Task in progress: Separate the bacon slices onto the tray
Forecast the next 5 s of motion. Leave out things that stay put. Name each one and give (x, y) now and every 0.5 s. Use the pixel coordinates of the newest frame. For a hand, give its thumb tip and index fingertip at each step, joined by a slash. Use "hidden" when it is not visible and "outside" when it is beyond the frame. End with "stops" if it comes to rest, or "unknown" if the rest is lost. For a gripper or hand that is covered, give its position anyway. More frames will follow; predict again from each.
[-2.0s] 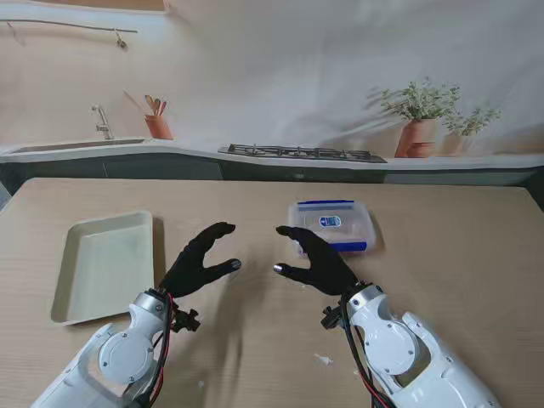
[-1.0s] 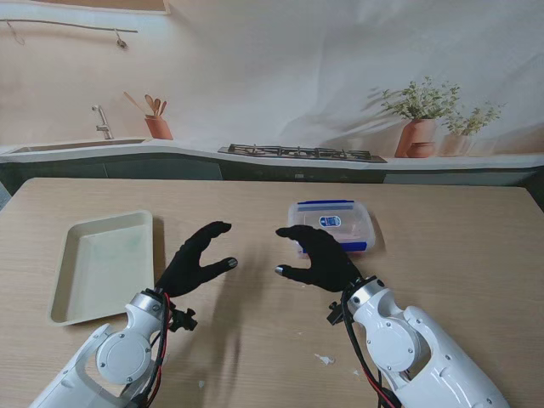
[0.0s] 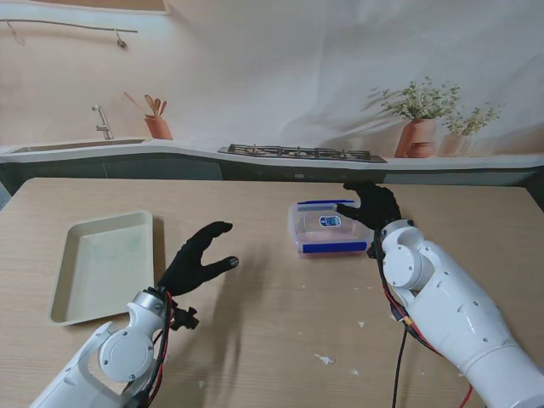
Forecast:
clear container with blue latches: (332, 229) (332, 229) (332, 229) (324, 231) (310, 234) (292, 238) (278, 241) (267, 244) (261, 252) (258, 263) (257, 270)
clear lid with blue label: (332, 224) (332, 224) (332, 224) (324, 227) (310, 231) (292, 234) (278, 238) (267, 241) (261, 249) (258, 260) (257, 267)
pink bacon slices: (330, 237) (330, 237) (330, 237) (322, 239) (310, 243) (293, 246) (278, 250) (267, 252) (261, 262) (258, 273) (258, 281)
left: (236, 261)/(231, 225) (237, 261)/(231, 226) (237, 262)/(232, 226) (237, 261)/(230, 227) (236, 259)/(227, 228) (234, 244)/(223, 223) (236, 229)/(226, 218) (245, 229)/(236, 220) (240, 239)/(233, 230) (235, 252)/(231, 242) (235, 261)/(234, 252)
right: (336, 207)/(344, 185) (333, 209)/(344, 192) (334, 211)/(344, 195) (330, 216)/(338, 199) (323, 222)/(328, 205) (310, 226)/(313, 210) (297, 229)/(299, 214) (287, 234)/(292, 219) (283, 243)/(285, 229) (280, 254)/(281, 239) (280, 263)/(280, 247)

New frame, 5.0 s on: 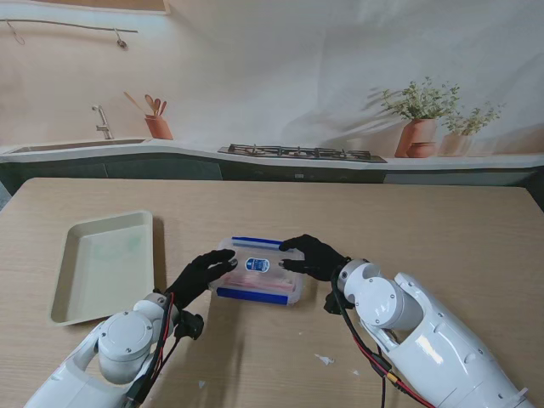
left: (235, 262)/(234, 252) (237, 263)/(235, 254) (240, 267)/(239, 254) (236, 264)/(234, 252) (235, 262)/(233, 250) (233, 260)/(231, 247) (222, 255)/(220, 238) (219, 261)/(220, 245) (223, 272)/(231, 260) (226, 281)/(240, 273) (226, 282)/(240, 275)
right: (280, 263)/(280, 247) (281, 263)/(280, 247) (281, 263)/(281, 246) (280, 263)/(280, 244) (277, 266)/(275, 243) (278, 262)/(275, 238) (285, 256)/(282, 231) (283, 266)/(279, 243) (274, 283)/(269, 265) (265, 298)/(260, 284) (263, 304)/(254, 290)

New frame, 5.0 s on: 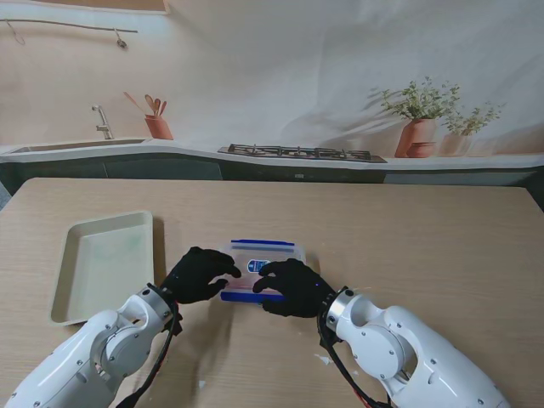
right: (263, 304)/(254, 290) (263, 303)/(255, 288) (261, 303)/(254, 290) (258, 304)/(252, 292) (256, 304)/(251, 294) (257, 305)/(253, 282) (260, 309)/(255, 281) (260, 291)/(255, 279) (267, 268)/(262, 258) (268, 262)/(264, 252) (267, 257)/(263, 247)

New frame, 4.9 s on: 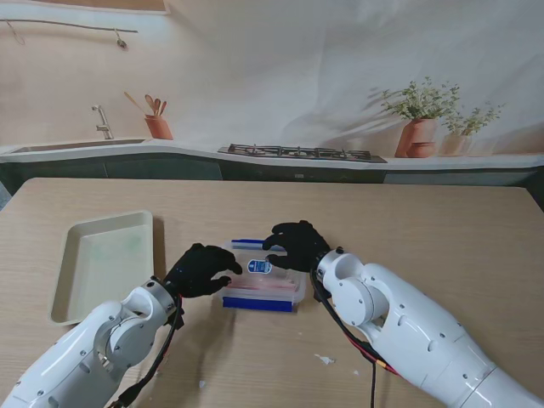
left: (230, 280)/(241, 273) (230, 280)/(241, 273) (230, 280)/(241, 273) (230, 280)/(242, 273) (230, 282)/(242, 273) (232, 278)/(240, 264) (220, 267)/(212, 255) (216, 272)/(206, 262) (219, 276)/(209, 267) (223, 278)/(211, 270) (224, 276)/(212, 269)
right: (267, 258)/(264, 247) (268, 255)/(263, 243) (269, 254)/(263, 242) (271, 255)/(270, 239) (273, 255)/(271, 237) (274, 250)/(272, 229) (286, 245)/(292, 235) (300, 257)/(310, 252) (298, 262)/(310, 257) (293, 265)/(308, 259) (292, 261)/(307, 258)

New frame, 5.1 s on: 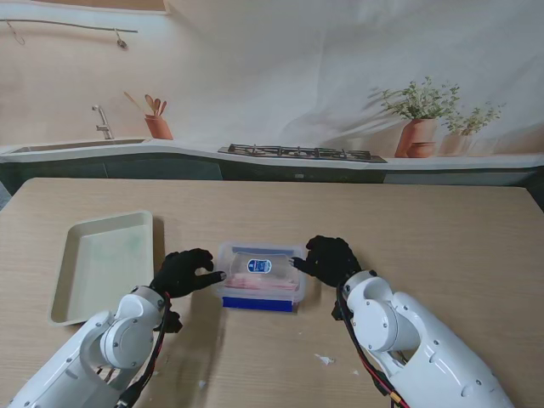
clear lid with blue label: (259, 269) (260, 269) (264, 269) (269, 269) (272, 269) (274, 269) (274, 269) (275, 269) (275, 269) (275, 268) (277, 264)
left: (224, 275)/(212, 269) (225, 273)/(212, 266) (228, 274)/(216, 267) (231, 275)/(220, 267) (232, 275)/(223, 268) (233, 275)/(225, 269) (234, 276)/(225, 269) (235, 278)/(227, 270) stops
right: (292, 260)/(307, 258) (294, 257)/(308, 255) (298, 257)/(312, 256) (302, 257)/(317, 257) (308, 257)/(323, 258) (316, 257)/(333, 259) (308, 258)/(324, 267) stops

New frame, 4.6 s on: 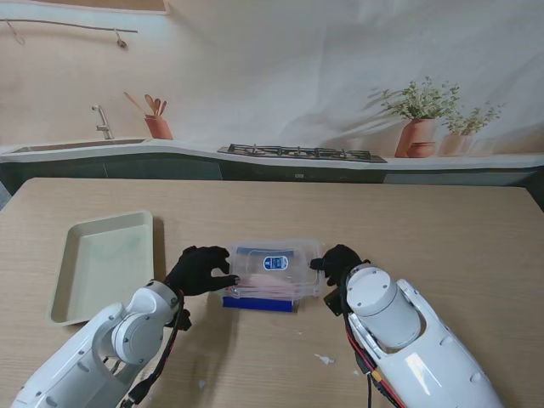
clear lid with blue label: (275, 268) (277, 263) (279, 258) (294, 249) (312, 239) (336, 242) (366, 254) (370, 266) (365, 271) (360, 275) (360, 275)
left: (238, 280)/(228, 271) (238, 278)/(229, 268) (237, 276)/(229, 264) (236, 274)/(228, 260) (235, 271)/(226, 256) (235, 271)/(225, 254) (235, 271)/(225, 254) (235, 272)/(225, 255) (235, 272)/(226, 255) (235, 274)/(227, 252) (234, 276)/(229, 241)
right: (311, 263)/(323, 271) (312, 258)/(324, 267) (313, 253)/(325, 262) (327, 245)/(338, 254) (345, 235)/(355, 245) (367, 237)/(376, 246) (393, 245)/(403, 254) (403, 260)/(411, 267) (410, 265)/(421, 263) (417, 266)/(429, 254) (392, 258)/(404, 237)

